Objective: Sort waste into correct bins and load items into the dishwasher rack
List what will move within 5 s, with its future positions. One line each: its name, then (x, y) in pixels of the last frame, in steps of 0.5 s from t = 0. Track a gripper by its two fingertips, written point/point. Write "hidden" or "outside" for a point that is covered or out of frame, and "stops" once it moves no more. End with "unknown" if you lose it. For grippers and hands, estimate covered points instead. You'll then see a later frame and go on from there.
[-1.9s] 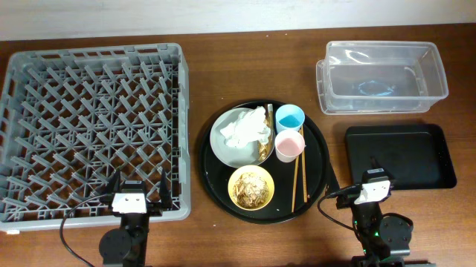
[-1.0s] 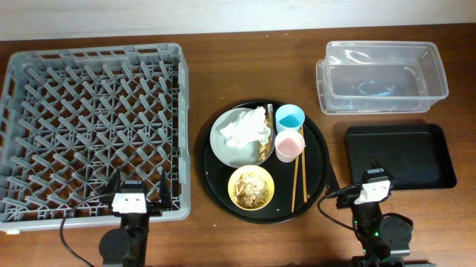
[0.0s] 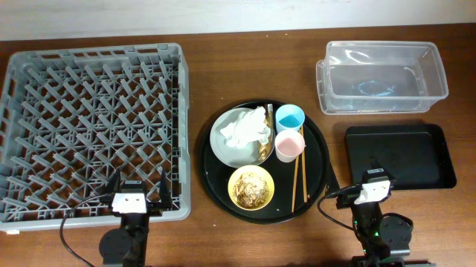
crumpled white napkin: (246, 128) (246, 128) (246, 128) (246, 128) (246, 128) (246, 129) (244, 129) (239, 128) (235, 126) (298, 99) (361, 72)
robot's right gripper: (330, 164)/(369, 158) (318, 168)/(352, 152) (337, 183)/(353, 154) (305, 105)/(341, 90) (208, 113)/(230, 102) (232, 123)/(255, 128) (244, 125)/(249, 126) (241, 112)/(241, 112) (238, 115)/(239, 115) (247, 99)/(248, 99) (382, 45)/(383, 46)

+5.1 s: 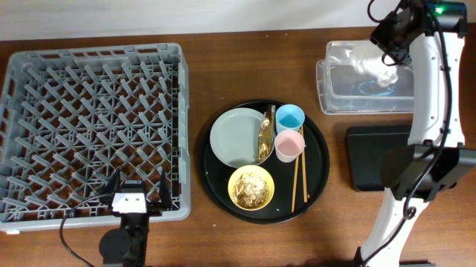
crumpled white napkin: (374, 67) (370, 83) stops
gold foil wrapper: (266, 133) (266, 133) (266, 133) (266, 133) (264, 134) (259, 130) (306, 117) (366, 102) (378, 99) stops
robot's left gripper: (120, 170)/(161, 170) (120, 170)/(161, 170) (120, 170)/(161, 170) (120, 170)/(161, 170) (120, 170)/(161, 170) (120, 170)/(161, 170) (120, 170)/(161, 170) (120, 170)/(161, 170) (120, 170)/(161, 170) (120, 170)/(161, 170) (158, 186)/(200, 223)
robot's right gripper: (380, 41)/(392, 51) (313, 49)/(340, 63) (224, 112)/(257, 108) (247, 133)/(265, 133) (255, 136)/(271, 136) (263, 138)/(263, 138) (308, 57)/(308, 57) (355, 51)/(374, 73) (330, 54)/(366, 73) (421, 71)/(452, 105) (424, 71)/(455, 106)

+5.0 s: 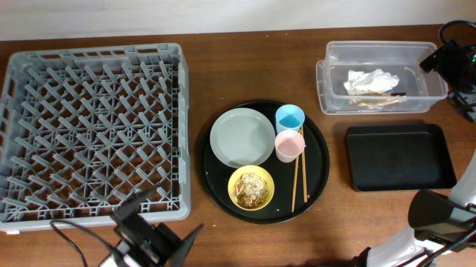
pink cup: (289, 145) (289, 145) (289, 145) hidden hidden hidden hidden hidden (115, 63) (107, 81) (98, 99)
light blue cup: (290, 119) (290, 119) (290, 119) (290, 119) (290, 119) (287, 116) (282, 111) (278, 111) stops
robot's left gripper: (158, 186)/(200, 223) (163, 102)/(198, 128) (238, 110)/(272, 129) (301, 147)/(314, 164) (299, 151)/(306, 161) (301, 155)/(303, 158) (305, 156)/(305, 156) (315, 147)/(315, 147) (145, 51)/(145, 51) (95, 72)/(95, 72) (83, 89)/(83, 89)

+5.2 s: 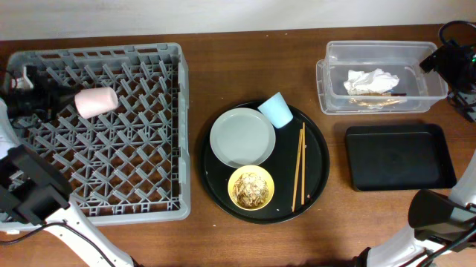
pink cup: (96, 102) (85, 108) stops
light blue cup: (276, 111) (276, 111) (276, 111) (276, 111) (277, 111) (278, 111) (276, 102) (237, 68) (126, 41) (93, 66) (103, 125)
robot's left gripper: (80, 93)/(80, 92) (65, 125)/(66, 123) (61, 78)/(63, 74) (235, 69)/(255, 77) (271, 98)/(287, 109) (273, 107)/(278, 110) (279, 110)/(279, 110) (252, 72)/(252, 72) (111, 36)/(111, 36) (84, 46)/(84, 46) (90, 120)/(90, 120)

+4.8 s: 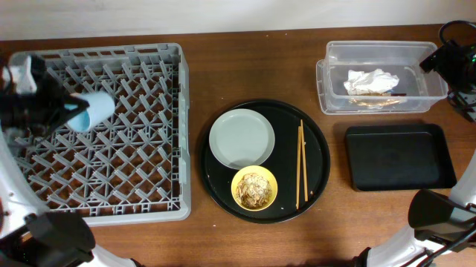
light blue cup: (91, 111) (116, 138) (120, 137) (119, 137) (119, 137) (119, 138) (108, 137) stops
robot's left gripper: (88, 100)/(88, 100) (107, 136)/(107, 136) (101, 135)/(101, 135) (86, 158)/(87, 151) (82, 145)/(82, 145) (129, 116)/(129, 116) (118, 125)/(118, 125) (101, 128)/(101, 128) (133, 111)/(156, 102) (219, 120)/(252, 126) (244, 109)/(277, 120)

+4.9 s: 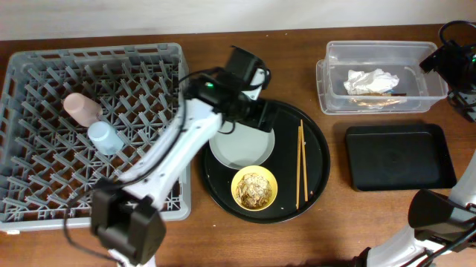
grey plate: (242, 139) (242, 138) (242, 138) (248, 125) (200, 93) (138, 72) (127, 74) (123, 77) (128, 90) (134, 92) (135, 92)
yellow bowl with food scraps: (254, 188) (253, 188) (252, 188) (247, 186) stops
robot's left gripper: (240, 108)/(274, 119) (274, 132)/(292, 138) (273, 141)/(276, 142) (281, 131)/(281, 131) (263, 74)/(263, 74) (139, 56)/(139, 56) (127, 58)/(127, 58) (118, 60)/(118, 60) (119, 66)/(119, 66) (101, 75)/(107, 65) (118, 53)/(133, 47)

